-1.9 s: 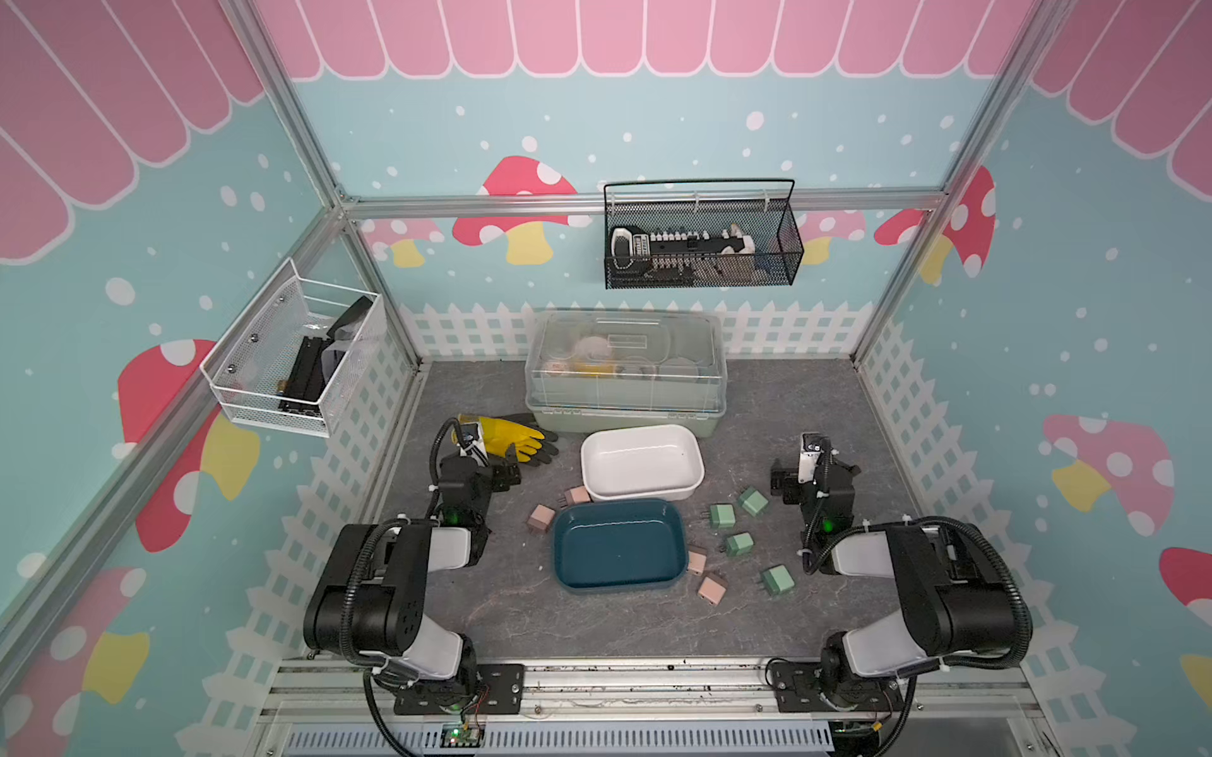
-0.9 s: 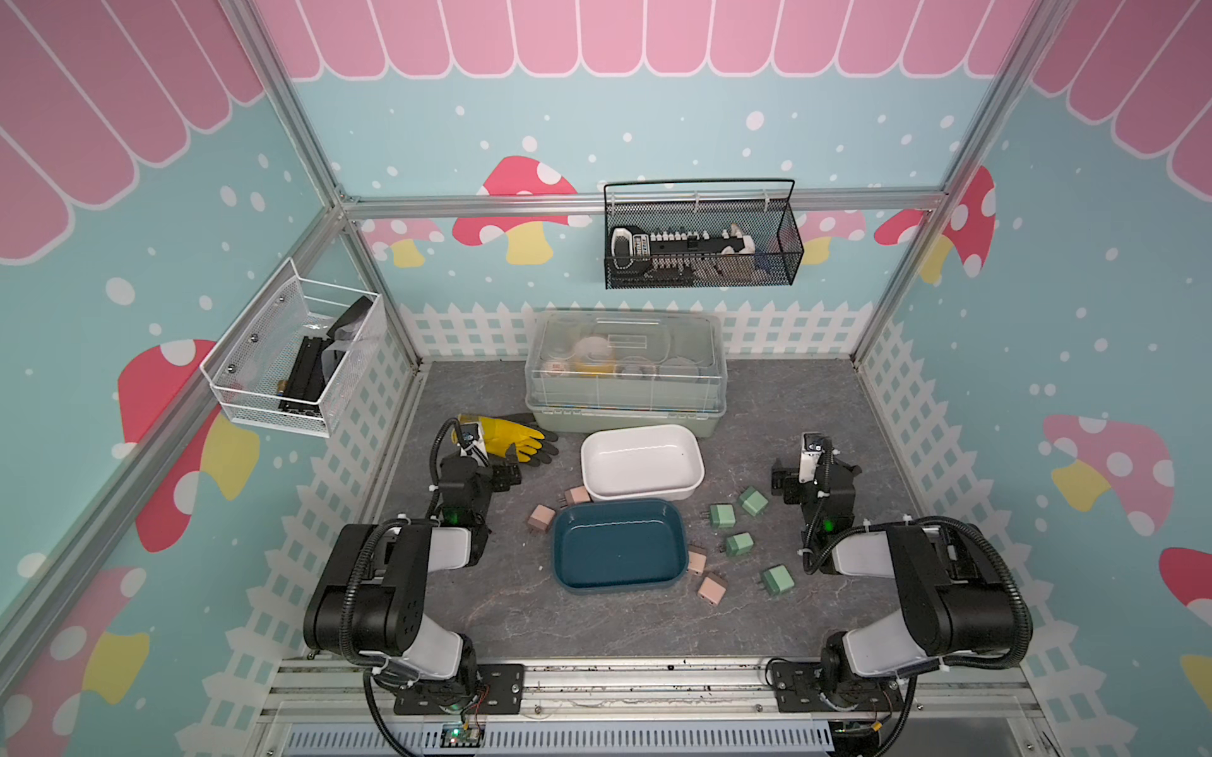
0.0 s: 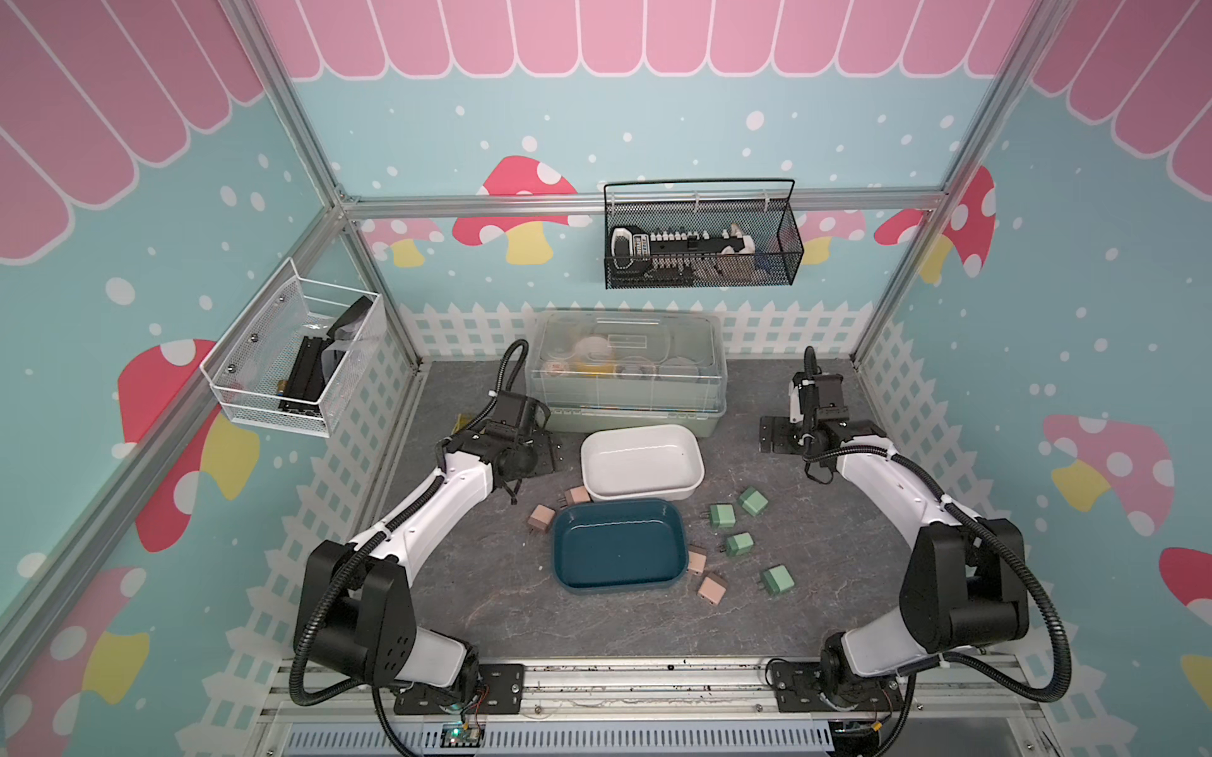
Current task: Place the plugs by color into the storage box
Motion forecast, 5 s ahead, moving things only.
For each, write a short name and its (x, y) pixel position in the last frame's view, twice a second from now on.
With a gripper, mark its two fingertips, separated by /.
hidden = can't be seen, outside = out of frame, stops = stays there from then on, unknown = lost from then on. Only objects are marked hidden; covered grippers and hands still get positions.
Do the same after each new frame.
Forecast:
teal tray: (619, 543) (619, 543) (636, 545) (650, 543) stops
pink plug: (695, 560) (695, 560) (710, 560) (723, 562) stops
robot's left gripper: (514, 466)/(560, 455) (541, 530)/(585, 518) (578, 544)/(621, 533) (568, 512)/(613, 503) (518, 507)/(561, 503) (527, 515)/(561, 514) (533, 523)/(557, 521) (531, 526)/(554, 523) (528, 527)/(554, 523) (534, 524)/(552, 522) (534, 507)/(552, 506)
robot's right gripper: (763, 434)/(810, 436) (732, 469)/(772, 471) (732, 479)/(773, 482) (733, 487)/(774, 490) (730, 486)/(771, 490) (728, 486)/(769, 490) (727, 487)/(767, 490) (724, 488)/(764, 491) (721, 491)/(760, 494) stops

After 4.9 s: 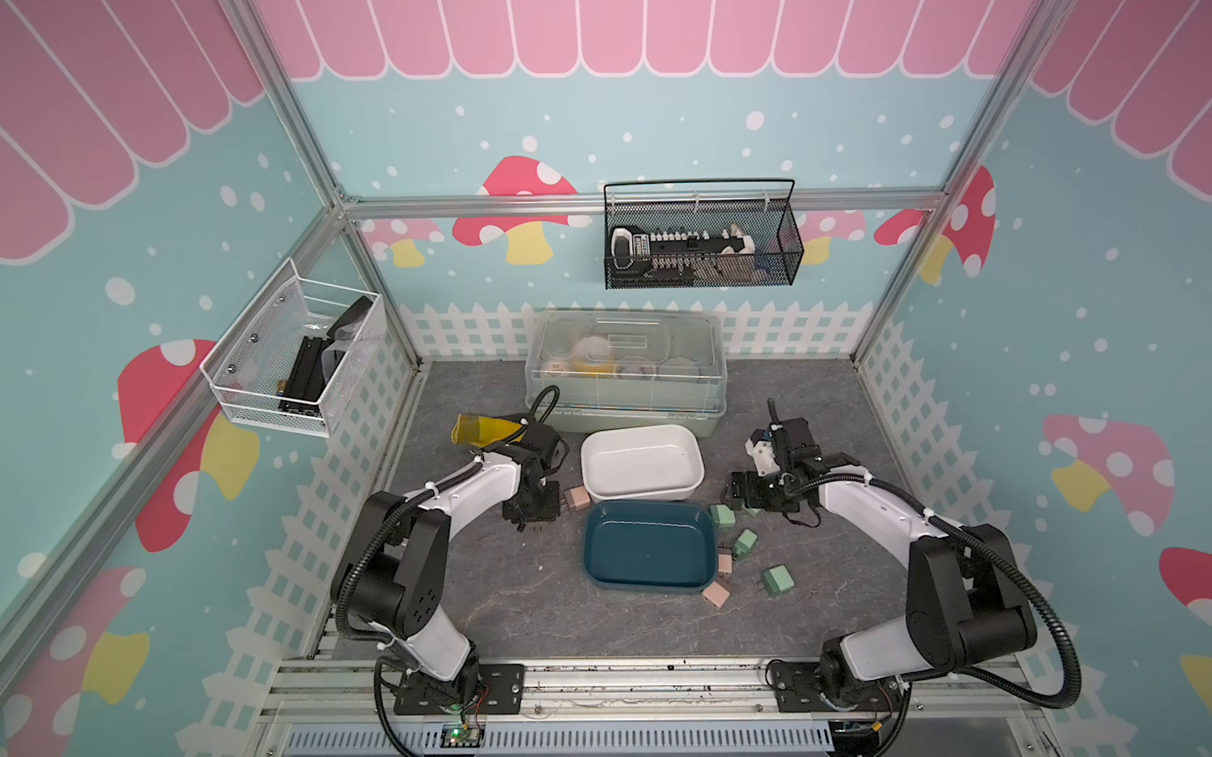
white tray: (642, 462) (642, 462) (642, 462) (642, 462) (642, 462) (642, 462) (642, 462) (642, 462) (642, 462) (643, 462) (665, 470)
robot's left gripper: (532, 517)/(550, 516) (572, 450)/(590, 450) (619, 464)/(636, 464) (621, 463)/(638, 463) (611, 472)/(628, 471) (605, 476)/(634, 475) (601, 465)/(638, 463) (592, 466)/(625, 465) (548, 474)/(579, 469) (580, 477)/(608, 473) (615, 486)/(635, 485)
robot's right gripper: (722, 498)/(761, 500) (721, 496)/(760, 498) (723, 499)/(762, 501) (725, 503)/(764, 505) (724, 503)/(764, 506) (725, 504)/(765, 507) (725, 504)/(765, 507) (725, 506)/(765, 509) (719, 499)/(754, 503) (698, 465)/(726, 474) (708, 473)/(721, 477)

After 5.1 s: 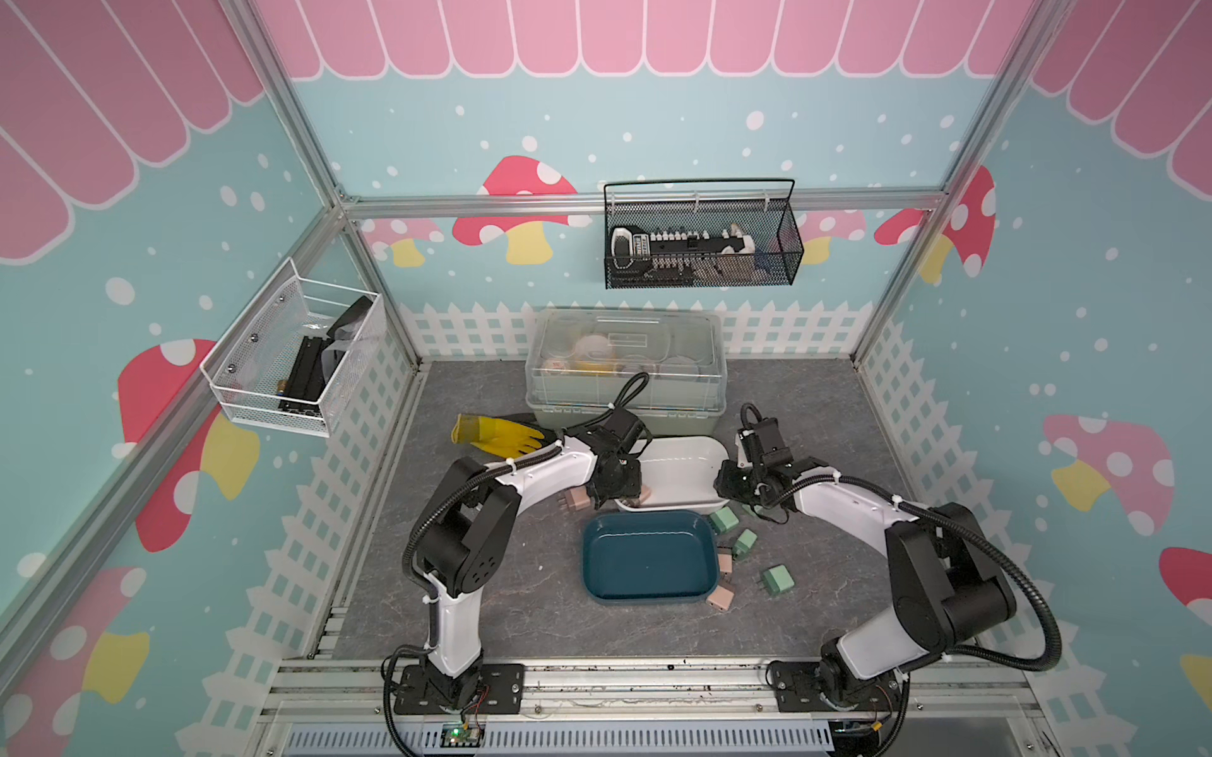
pink plug: (578, 498) (578, 498) (578, 498) (578, 498) (578, 498) (576, 500) hidden hidden hidden hidden (654, 499)
robot's left gripper: (617, 492)/(637, 491) (567, 466)/(605, 459) (555, 472)/(589, 467) (575, 479)/(600, 473) (563, 500)/(587, 496) (563, 488)/(593, 492) (569, 497)/(590, 500) (558, 491)/(575, 492) (599, 456)/(616, 459) (664, 483)/(680, 489) (662, 494)/(680, 501)
robot's right gripper: (714, 484)/(727, 487) (713, 478)/(746, 488) (727, 502)/(761, 515) (727, 507)/(762, 519) (731, 514)/(765, 527) (732, 515)/(767, 528) (736, 517)/(772, 530) (733, 518)/(768, 530) (727, 511)/(762, 523) (732, 508)/(767, 521) (737, 510)/(772, 524)

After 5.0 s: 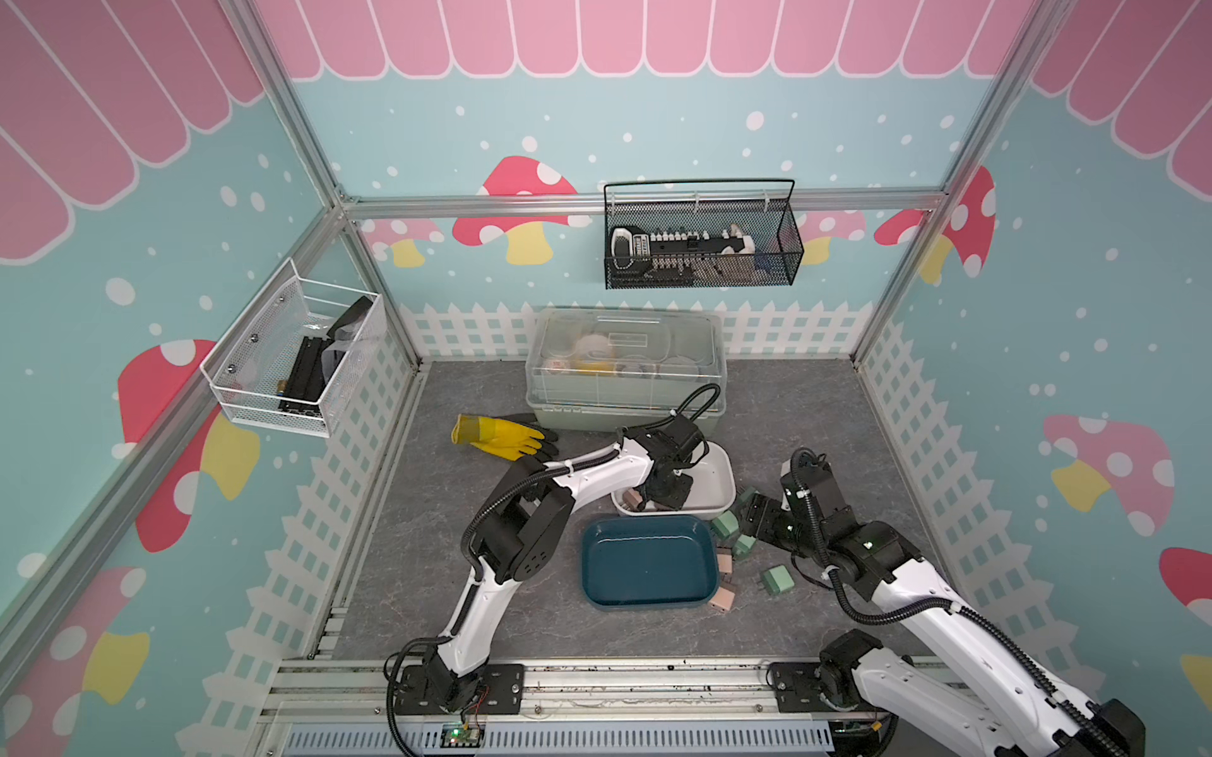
teal tray: (650, 558) (650, 558) (639, 561) (568, 567) (525, 570) (516, 570) (495, 571) (485, 572) stops
white tray: (672, 477) (672, 477) (672, 477) (672, 477) (672, 477) (672, 477) (646, 477) (616, 477) stops
pink plug: (634, 496) (634, 496) (634, 496) hidden (634, 496) (634, 496) (613, 494) (586, 491) stops
pink plug: (653, 500) (659, 492) (664, 493) hidden hidden hidden (646, 492) (619, 490) stops
robot's left gripper: (663, 495)/(679, 502) (642, 459)/(672, 468) (554, 516)/(586, 517) (528, 499)/(560, 494) (521, 500)/(555, 494) (549, 538)/(592, 530) (505, 524)/(549, 519) (490, 480)/(536, 474) (500, 478)/(545, 473) stops
robot's right gripper: (737, 510)/(772, 523) (735, 515)/(770, 528) (703, 550)/(725, 554) (604, 547)/(618, 547) (583, 517)/(614, 514) (707, 488)/(741, 496) (695, 489)/(715, 493) (671, 488)/(705, 490) (710, 576)/(748, 579) (706, 571)/(736, 574) (699, 559)/(716, 560)

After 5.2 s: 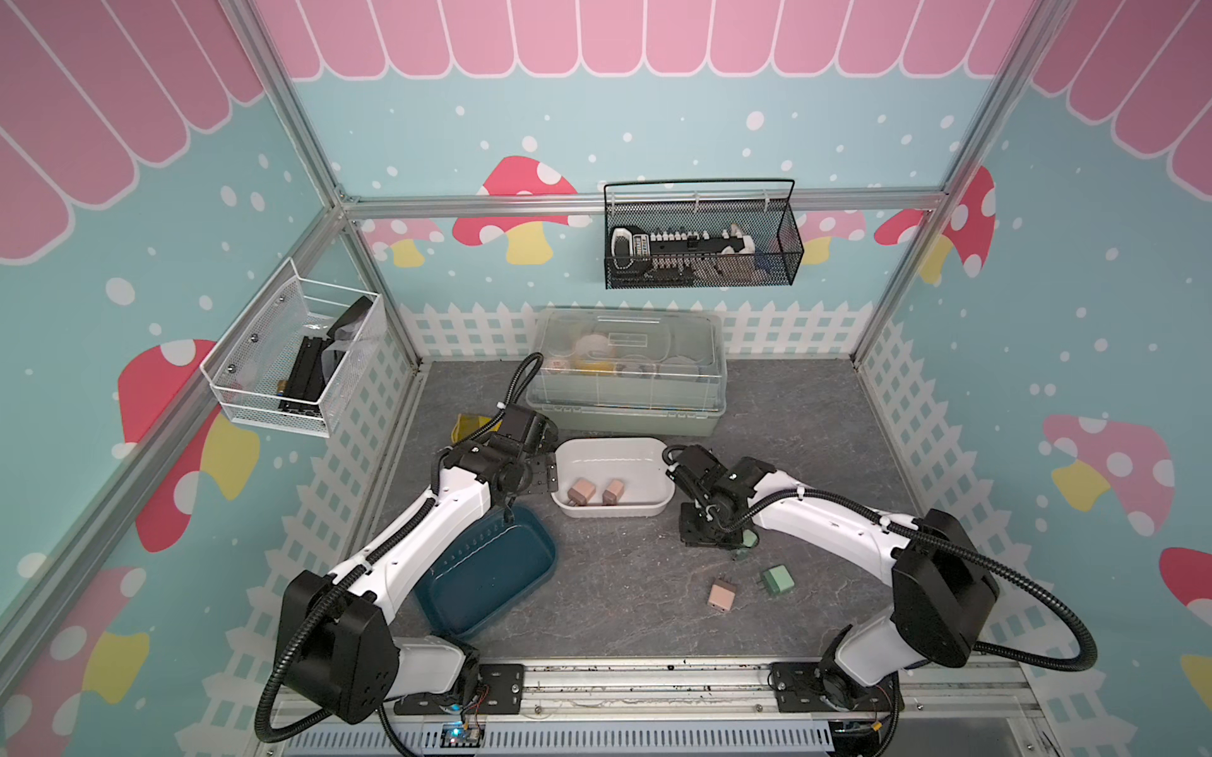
pink plug: (722, 596) (722, 596) (722, 596) (722, 596) (722, 596) (721, 597) (718, 597) (689, 553) (647, 482) (640, 481) (635, 487)
robot's right gripper: (689, 539)/(706, 540) (641, 475)/(656, 473) (641, 479)/(655, 476) (630, 480)/(658, 473) (678, 495)/(715, 495) (705, 583)/(746, 590) (708, 589)/(728, 595) (693, 561)/(710, 564) (633, 471)/(649, 470) (630, 477)/(644, 473) (622, 484)/(636, 480)

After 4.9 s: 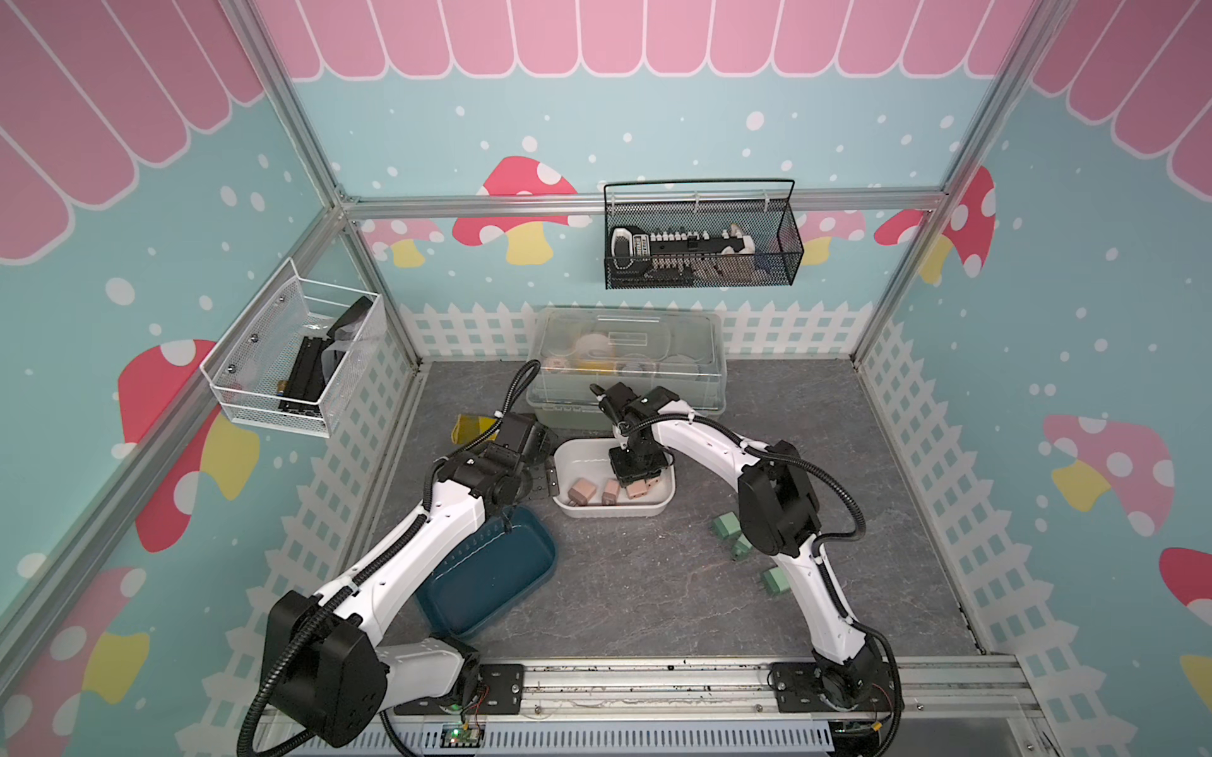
teal tray: (485, 572) (485, 572) (486, 571) (511, 568) (614, 575) (638, 577) (638, 577) (633, 582) stops
robot's left gripper: (503, 485)/(548, 477) (502, 487)/(547, 480) (518, 514)/(564, 509) (579, 550)/(622, 553) (666, 548)/(707, 559) (654, 517)/(699, 532) (571, 584)/(616, 573) (583, 610)/(624, 588) (593, 551)/(635, 536) (539, 611)/(589, 594) (564, 614)/(609, 591)
robot's right gripper: (625, 483)/(639, 479) (616, 490)/(639, 484) (621, 465)/(654, 460) (663, 499)/(698, 495) (730, 496)/(767, 501) (729, 512)/(766, 518) (684, 510)/(710, 514) (664, 529)/(681, 530) (667, 541)/(681, 542) (664, 543)/(679, 544) (661, 548)/(676, 549)

